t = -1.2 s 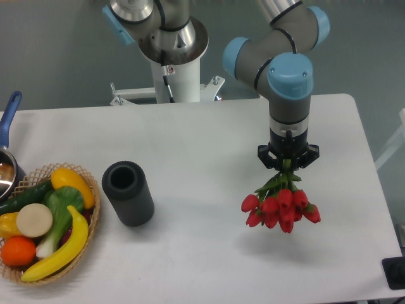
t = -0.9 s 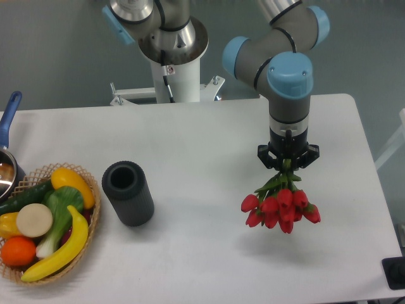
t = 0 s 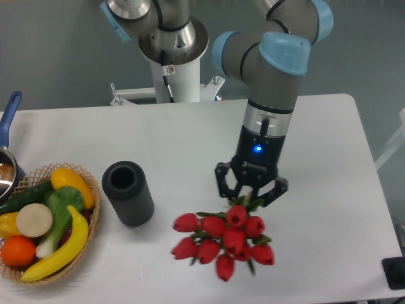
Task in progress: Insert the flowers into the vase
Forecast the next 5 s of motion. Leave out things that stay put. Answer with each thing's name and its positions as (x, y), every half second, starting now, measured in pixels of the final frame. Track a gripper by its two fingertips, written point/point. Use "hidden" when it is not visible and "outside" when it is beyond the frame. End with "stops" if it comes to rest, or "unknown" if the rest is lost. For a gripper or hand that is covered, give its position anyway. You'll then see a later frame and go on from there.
red tulip bouquet: (226, 238) (166, 207) (130, 167) (96, 127) (96, 131) (99, 138) (105, 149) (108, 170) (113, 164) (114, 156) (113, 155)
gripper: (240, 219)/(240, 219) (184, 214)/(184, 214) (136, 175)/(134, 173) (111, 156)/(109, 153) (103, 152)/(100, 149) (110, 166)/(106, 161) (116, 170)/(110, 161) (127, 179)/(116, 164) (140, 180)/(123, 158) (170, 171)/(142, 142) (217, 157)/(184, 134)

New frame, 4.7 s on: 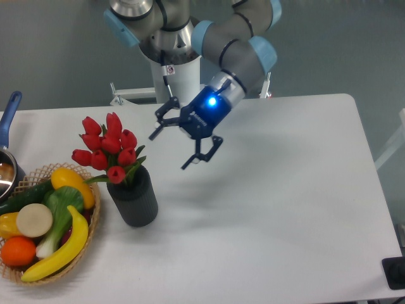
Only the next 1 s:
gripper: (178, 168)/(149, 140) (240, 150)/(204, 129) (288, 162)/(252, 149)

